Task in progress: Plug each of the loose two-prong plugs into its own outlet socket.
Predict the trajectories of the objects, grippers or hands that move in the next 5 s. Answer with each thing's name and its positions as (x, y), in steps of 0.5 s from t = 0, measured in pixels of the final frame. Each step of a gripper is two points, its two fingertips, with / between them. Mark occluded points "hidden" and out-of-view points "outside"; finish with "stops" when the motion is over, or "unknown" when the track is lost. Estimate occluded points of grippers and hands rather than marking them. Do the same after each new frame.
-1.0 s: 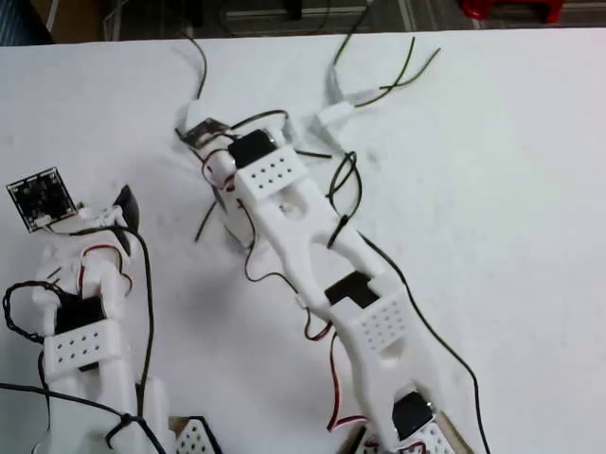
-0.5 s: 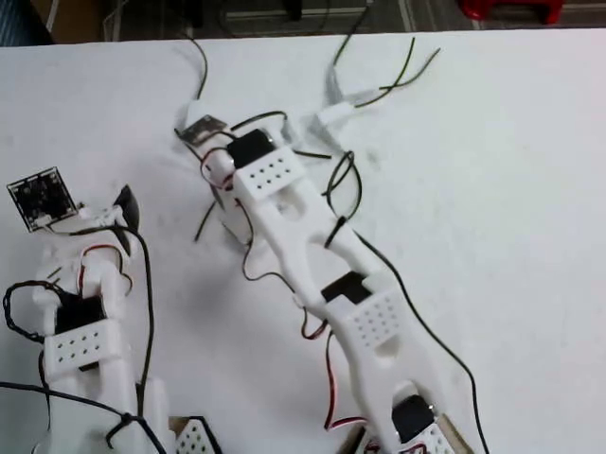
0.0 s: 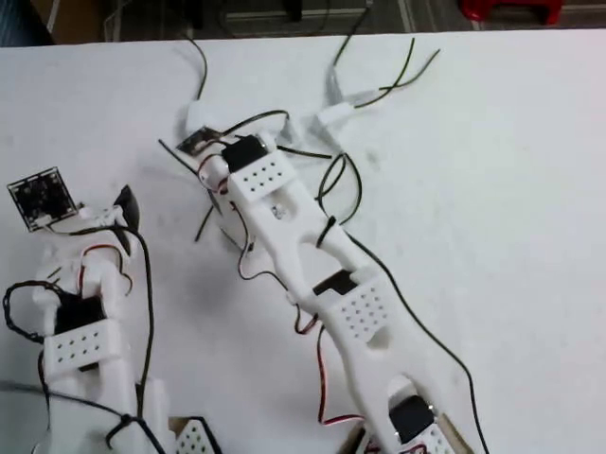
white plug connector with black wires: hidden hidden hidden hidden hidden hidden hidden hidden (325, 156) (311, 169) (309, 172)
left gripper: (81, 202)/(127, 184) (81, 202)/(127, 184) (80, 202)/(126, 184) (80, 202)/(126, 184) (80, 202)/(126, 184) (80, 202)/(126, 184) (82, 201)/(128, 184) (80, 182)/(128, 166) (62, 177)/(121, 161) (32, 232)/(105, 210) (63, 243)/(133, 231)
right gripper: (241, 219)/(262, 200) (237, 220)/(258, 200) (238, 218)/(259, 199) (230, 224)/(251, 203) (233, 230)/(254, 209) (291, 172)/(316, 157) (319, 155)/(345, 143) (348, 117)/(395, 97) (403, 57)/(487, 31) (467, 45)/(574, 37) (427, 157)/(533, 131)

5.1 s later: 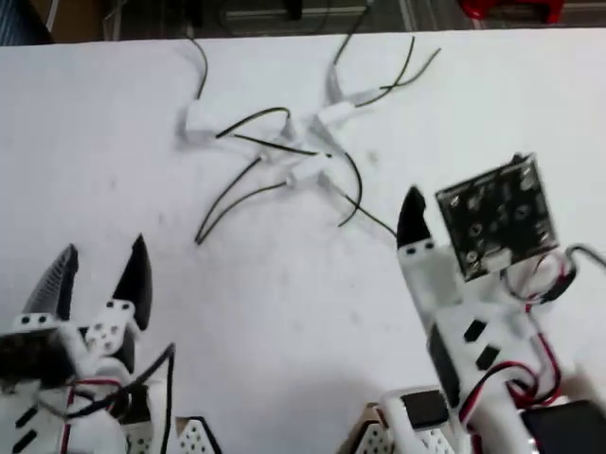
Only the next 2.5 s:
left gripper: (72, 243)/(141, 234) (111, 255)/(167, 244) (121, 269)/(136, 267) (134, 288)/(148, 288) (138, 303)/(152, 303) (138, 303)/(152, 303)
right gripper: (414, 185)/(518, 154) (393, 242)/(478, 221) (388, 269)/(451, 250) (406, 278)/(423, 274) (398, 313)/(414, 308) (398, 313)/(414, 308)

